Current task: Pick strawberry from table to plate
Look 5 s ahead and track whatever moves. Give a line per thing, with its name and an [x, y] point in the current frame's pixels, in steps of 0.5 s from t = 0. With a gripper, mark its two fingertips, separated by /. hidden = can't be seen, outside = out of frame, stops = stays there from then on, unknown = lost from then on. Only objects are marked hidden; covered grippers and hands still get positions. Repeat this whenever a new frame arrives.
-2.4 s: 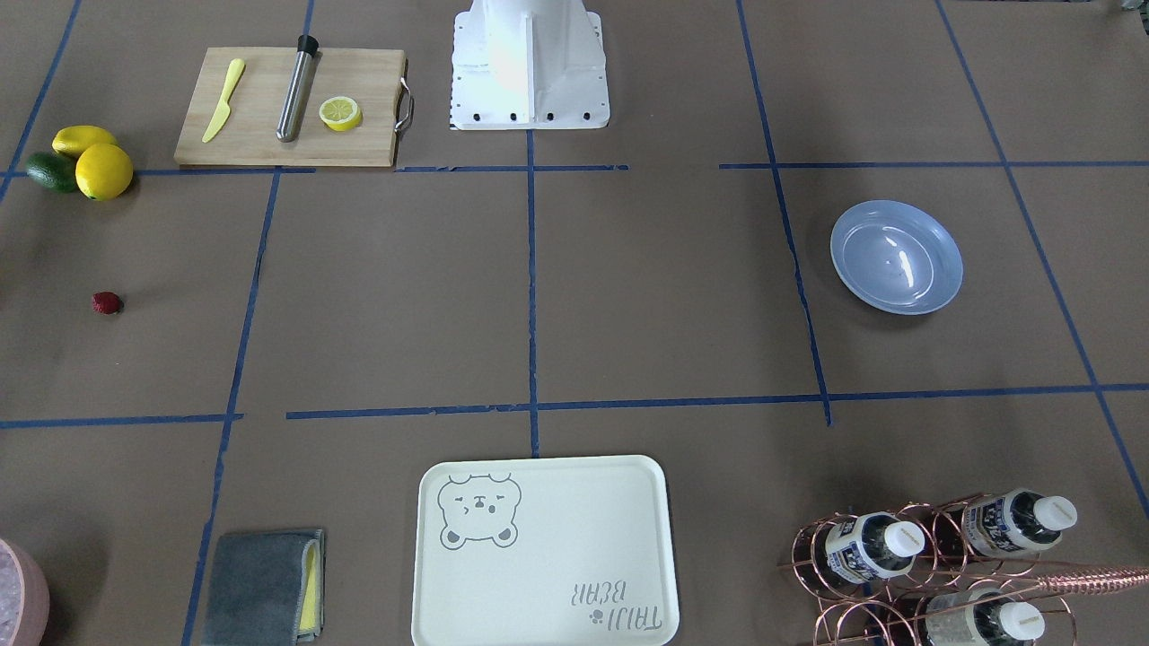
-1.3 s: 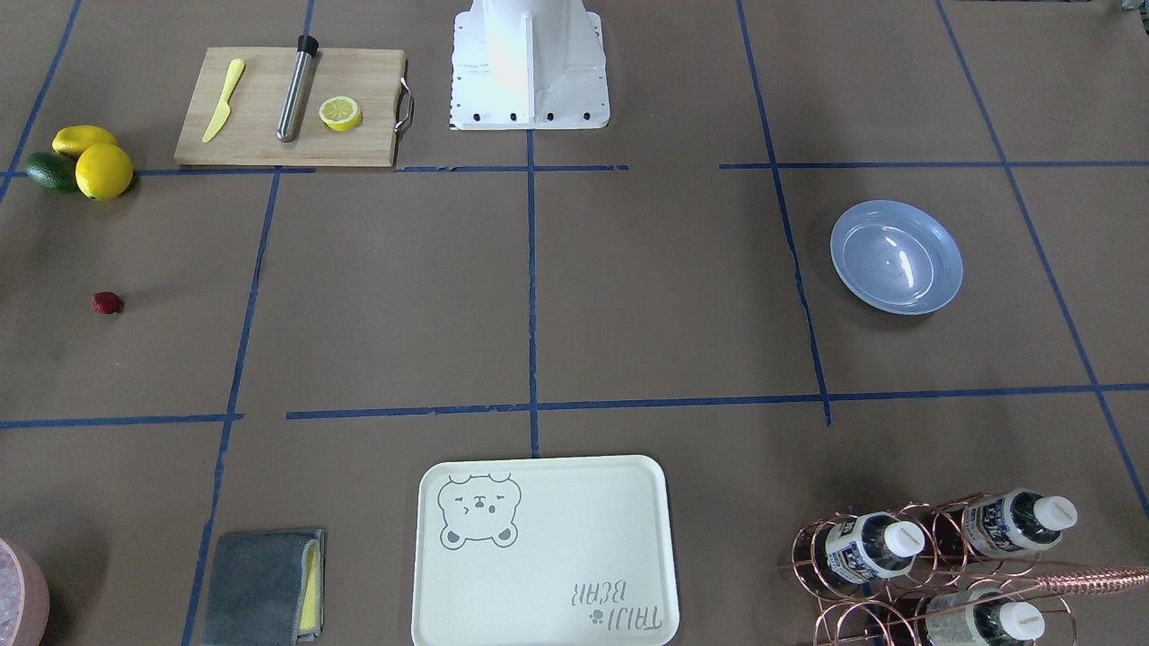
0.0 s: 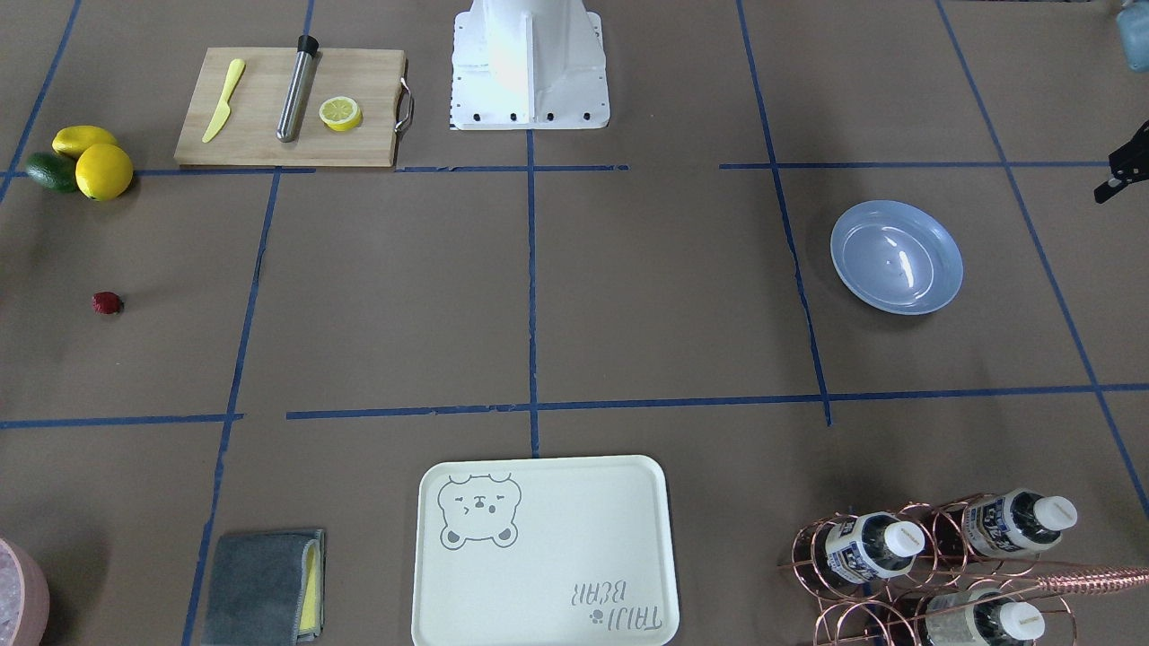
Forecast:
light blue plate: [896, 257] [896, 257] [896, 257] [872, 257] [800, 260] [729, 263] [661, 266] [595, 268] [529, 271] stops
robot's left gripper: outside/[1095, 201] [1050, 264]/[998, 244] [985, 275]/[938, 256] [967, 279]/[931, 264] [940, 271]/[937, 270] [851, 271]/[848, 270] [639, 240]/[636, 240] [584, 251]/[581, 251] [588, 258]/[585, 258] [593, 256]/[574, 257] [589, 249]/[566, 250]
robot's right gripper: outside outside outside outside outside outside outside outside outside outside [10, 231]/outside

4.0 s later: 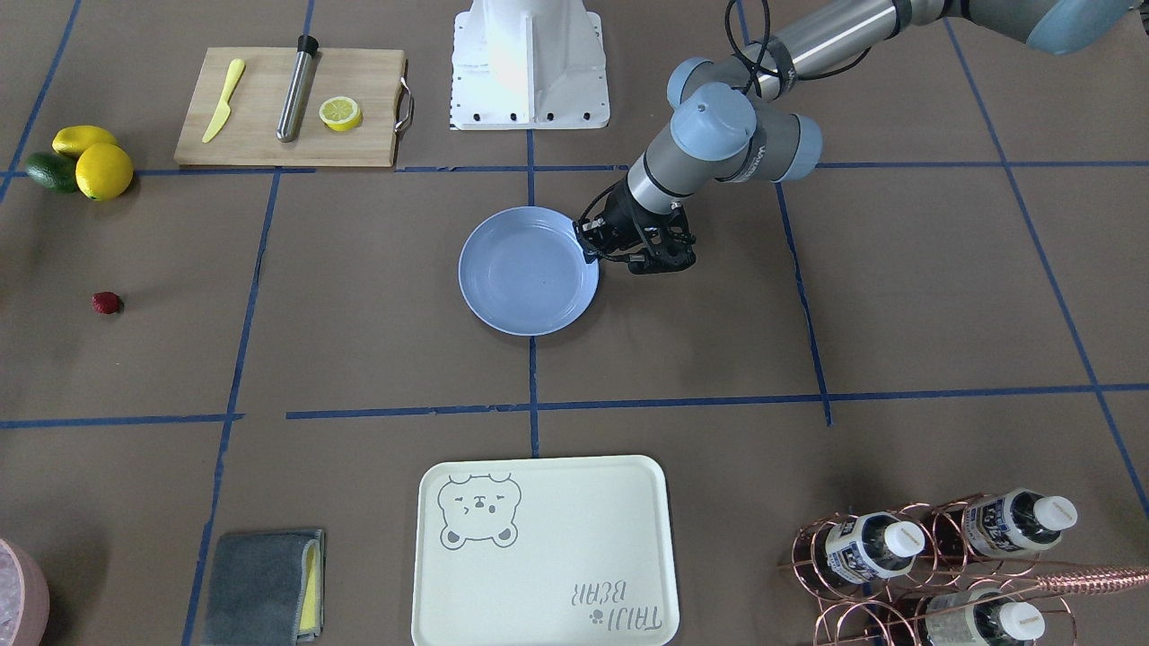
red strawberry: [108, 303] [108, 303] [108, 303] [108, 303] [108, 303] [107, 303] [105, 302] [171, 290] [313, 266] [448, 245] [516, 260]
robot's left gripper: [588, 258]/[585, 258] [593, 256]/[574, 257] [589, 249]/[566, 250] [588, 248]/[565, 248] [589, 249]/[564, 249] [589, 249]/[564, 249] [589, 249]/[564, 249] [588, 248]/[563, 248] [604, 247]/[578, 246] [686, 260]/[660, 255] [792, 262]/[764, 255]
robot's right gripper: outside outside [11, 232]/outside [96, 276]/[32, 282] [134, 301]/[73, 306] [138, 302]/[80, 306] [132, 302]/[85, 305] [129, 297]/[107, 299] [254, 284]/[234, 284] [470, 251]/[449, 248] [557, 265]/[537, 259]

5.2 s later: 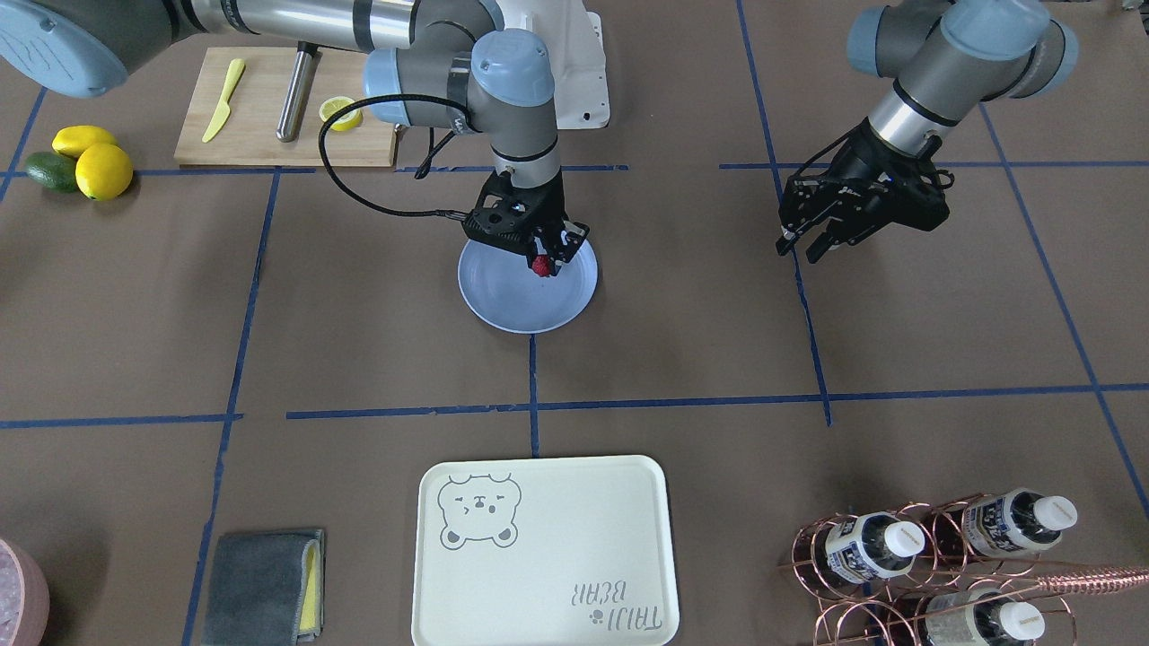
robot's left gripper: [805, 260]/[777, 253] [808, 260]/[779, 252] [808, 260]/[778, 253] [808, 261]/[777, 253] [807, 261]/[777, 253] [808, 261]/[777, 253] [807, 261]/[777, 253] [829, 261]/[798, 252] [960, 268]/[925, 255] outside/[1112, 255] outside
robot's right gripper: [554, 273]/[535, 266] [540, 280]/[522, 274] [539, 279]/[520, 272] [538, 279]/[519, 272] [537, 279]/[519, 273] [536, 281]/[518, 274] [551, 280]/[506, 265] [517, 247]/[459, 232] [336, 231]/[266, 224] [93, 236]/[7, 238] outside

